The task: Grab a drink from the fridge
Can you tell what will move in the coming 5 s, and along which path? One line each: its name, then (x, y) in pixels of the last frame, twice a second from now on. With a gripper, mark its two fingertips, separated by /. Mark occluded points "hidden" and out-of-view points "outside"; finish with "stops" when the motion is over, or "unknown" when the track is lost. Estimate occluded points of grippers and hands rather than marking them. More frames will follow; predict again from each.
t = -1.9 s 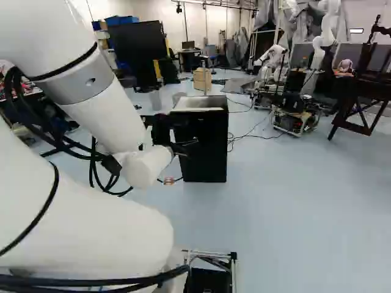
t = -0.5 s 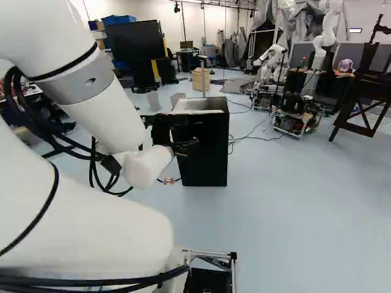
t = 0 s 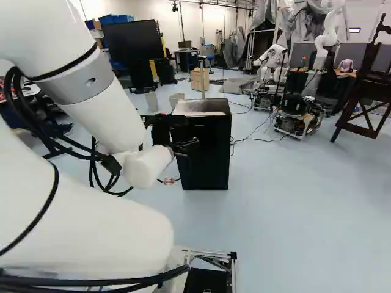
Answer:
black mini fridge door: (203, 153) (205, 156) (208, 159) (212, 161) (215, 162) stops
black gripper with orange fingertips: (196, 139)/(170, 136) (196, 139)/(170, 136) (196, 139)/(170, 136) (196, 139)/(170, 136) (196, 138)/(170, 135) (195, 137)/(169, 134) (194, 136)/(168, 133) (191, 136)/(167, 132) (188, 135)/(165, 131) (185, 134)/(163, 130) (184, 136)/(163, 131)

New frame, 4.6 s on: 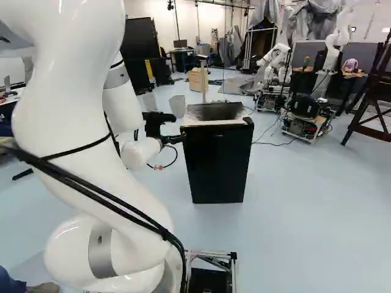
black gripper with orange fingertips: (185, 134)/(162, 129) (184, 136)/(163, 131) (184, 139)/(164, 133) (184, 141)/(164, 134) (185, 140)/(168, 131) (186, 138)/(171, 128) (188, 137)/(173, 126) (190, 138)/(177, 127) (193, 138)/(179, 127) stops

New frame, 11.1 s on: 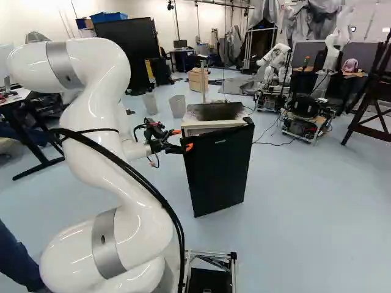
black mini fridge door: (218, 169) (218, 169) (218, 169) (218, 168) (218, 168) (218, 171) (220, 173) (222, 175) (225, 179) (228, 181) (232, 183)
black gripper with orange fingertips: (193, 145)/(181, 131) (193, 146)/(182, 132) (194, 146)/(182, 133) (195, 148)/(184, 135) (197, 152)/(185, 137) (200, 155)/(186, 140) (202, 160)/(189, 144) (206, 165)/(194, 148) (211, 172)/(199, 154) (216, 176)/(206, 157) (220, 180)/(212, 161)

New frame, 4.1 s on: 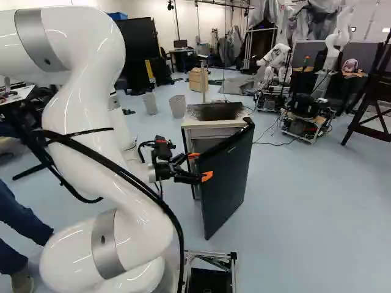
black mini fridge door: (226, 179) (229, 182) (232, 184) (234, 185) (236, 186) (239, 187) (242, 188) (247, 189) (252, 189) (259, 190) (264, 190)
black gripper with orange fingertips: (213, 173)/(200, 155) (217, 177)/(207, 158) (221, 181)/(214, 161) (225, 183)/(221, 161) (229, 185)/(228, 162) (234, 188)/(235, 161) (239, 189)/(242, 161) (246, 188)/(250, 162) (253, 188)/(259, 162) (259, 189)/(268, 162) (264, 189)/(274, 162)

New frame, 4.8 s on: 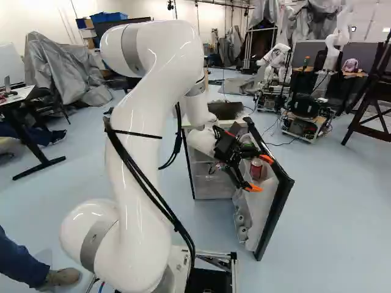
black gripper with orange fingertips: (263, 190)/(273, 162) (267, 189)/(275, 161) (271, 187)/(277, 160) (272, 184)/(274, 157) (267, 174)/(258, 150) (260, 167)/(245, 146) (251, 157)/(232, 142) (239, 153)/(215, 143) (234, 156)/(210, 148) (229, 159)/(205, 152) (226, 163)/(201, 156)

